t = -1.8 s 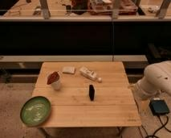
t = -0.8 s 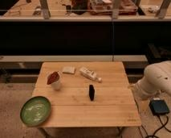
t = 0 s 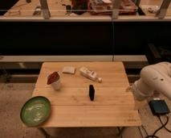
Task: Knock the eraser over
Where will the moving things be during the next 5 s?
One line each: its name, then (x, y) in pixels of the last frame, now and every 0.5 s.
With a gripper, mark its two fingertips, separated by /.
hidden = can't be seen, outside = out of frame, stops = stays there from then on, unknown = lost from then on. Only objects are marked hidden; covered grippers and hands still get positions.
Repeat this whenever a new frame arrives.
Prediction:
robot's right gripper: (134, 107)/(127, 92) (119, 104)/(117, 99) (103, 106)/(102, 103) (91, 103)/(90, 100) (83, 94)/(82, 92) (76, 92)/(75, 89) (76, 92)/(73, 85) (75, 90)/(72, 83) (74, 88)/(71, 82) (73, 87)/(70, 80) (72, 86)/(70, 79)

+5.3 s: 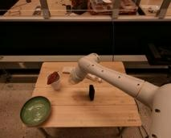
robot's right gripper: (71, 85)/(68, 78) (70, 84)/(69, 77) (70, 83)/(69, 76) (70, 83)/(69, 76) (70, 83)/(69, 76) (69, 80)/(69, 78) (69, 81)/(69, 80) (71, 82)/(71, 81) (74, 85)/(74, 84) (76, 86)/(76, 85) (79, 88)/(79, 87)

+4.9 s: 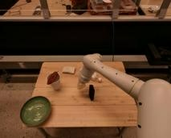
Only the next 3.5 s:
robot's right gripper: (78, 87)/(78, 86) (79, 88)/(79, 84) (80, 90)/(79, 86) (81, 89)/(81, 84) (83, 86)/(83, 82) (85, 89)/(85, 84) (84, 81)/(85, 76) (87, 83)/(87, 79)

